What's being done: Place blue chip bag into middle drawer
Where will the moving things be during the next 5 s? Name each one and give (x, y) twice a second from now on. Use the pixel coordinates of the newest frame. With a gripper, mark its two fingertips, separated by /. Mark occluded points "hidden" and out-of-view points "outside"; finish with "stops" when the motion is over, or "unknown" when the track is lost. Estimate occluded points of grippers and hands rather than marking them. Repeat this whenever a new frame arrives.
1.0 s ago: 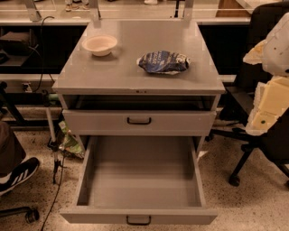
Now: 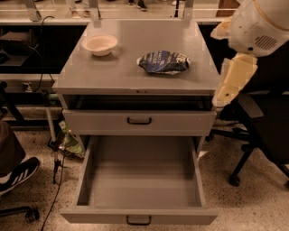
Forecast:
blue chip bag: (163, 62) (163, 62) (163, 62) (163, 62) (163, 62) (163, 62) (163, 62) (163, 62) (163, 62) (164, 61) (170, 55)
robot gripper: (218, 104)/(212, 35) (210, 99)/(209, 36) (191, 87)/(196, 38) (185, 86)/(192, 40) (174, 82)/(184, 40) (164, 76)/(176, 40) (160, 73)/(173, 39) (160, 73)/(171, 44) (161, 74)/(172, 49) (165, 69)/(170, 56) (173, 59)/(175, 49)

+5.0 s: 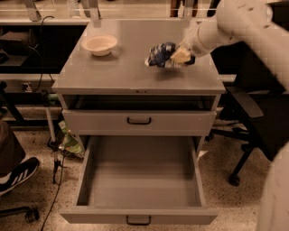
blue chip bag: (170, 55) (176, 53) (182, 62) (186, 77) (184, 90) (183, 109) (181, 130) (176, 147) (169, 154) (163, 163) (158, 170)
robot gripper: (173, 59)/(175, 49) (178, 55)/(182, 44) (184, 65)/(188, 52) (188, 79)/(192, 66) (188, 91)/(192, 78) (188, 109)/(191, 96) (186, 131)/(189, 118) (182, 149)/(184, 135) (174, 157)/(177, 143) (168, 166)/(170, 153) (163, 172)/(165, 160)

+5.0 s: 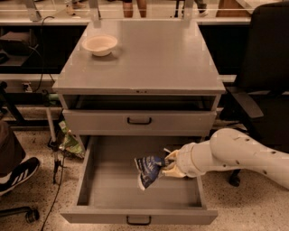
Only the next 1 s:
blue chip bag: (158, 170) (150, 180) (146, 185)
robot gripper: (163, 172)/(165, 160) (154, 183)/(157, 171) (149, 188)/(152, 177)

